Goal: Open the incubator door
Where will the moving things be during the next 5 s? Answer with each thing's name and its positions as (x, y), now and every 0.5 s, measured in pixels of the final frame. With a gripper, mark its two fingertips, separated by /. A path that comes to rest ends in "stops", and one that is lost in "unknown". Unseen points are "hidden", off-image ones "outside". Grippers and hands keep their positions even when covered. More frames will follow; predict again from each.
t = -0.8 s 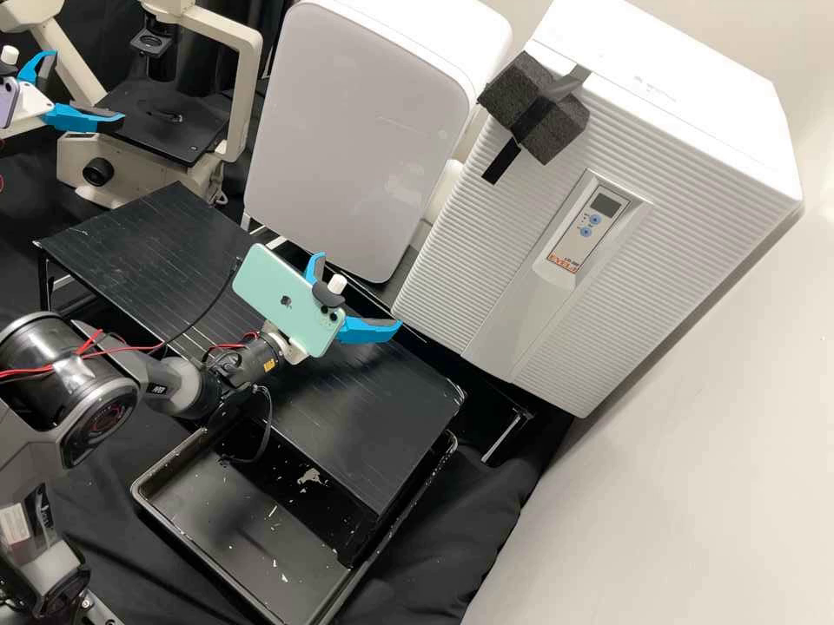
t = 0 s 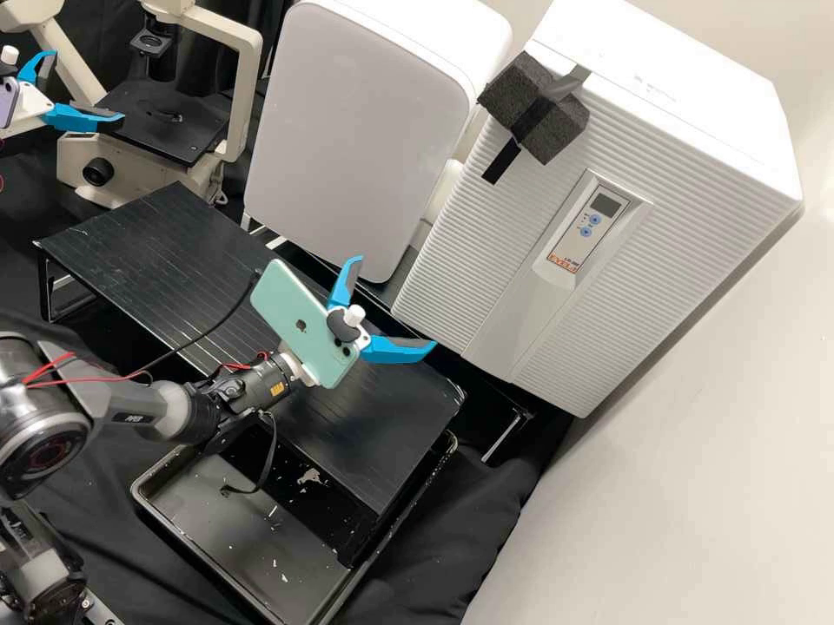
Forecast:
right gripper: (361, 256)/(435, 342) (421, 200)/(498, 298) (442, 190)/(504, 294) (433, 168)/(495, 265) (429, 156)/(489, 245) (442, 173)/(497, 258) (452, 178)/(499, 254) (455, 180)/(494, 239) (454, 180)/(484, 225) (451, 183)/(474, 215) (456, 194)/(472, 221)

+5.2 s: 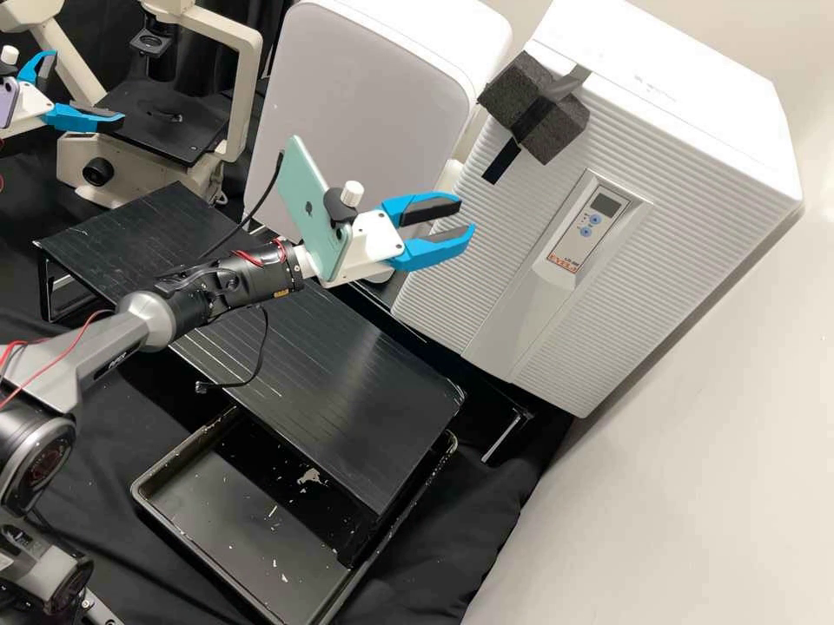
white ribbed incubator door: (581, 240) (581, 240) (581, 240) (581, 240) (581, 240) (581, 240) (581, 241) (582, 254) (591, 291) (599, 328) (608, 337)
right gripper: (460, 199)/(474, 225) (444, 159)/(473, 199) (445, 165)/(480, 211) (447, 170)/(485, 219) (452, 175)/(486, 216) (456, 179)/(486, 214) (456, 182)/(483, 215) (450, 197)/(472, 226) (431, 241)/(443, 259) (412, 284)/(414, 293) (346, 233)/(362, 252)

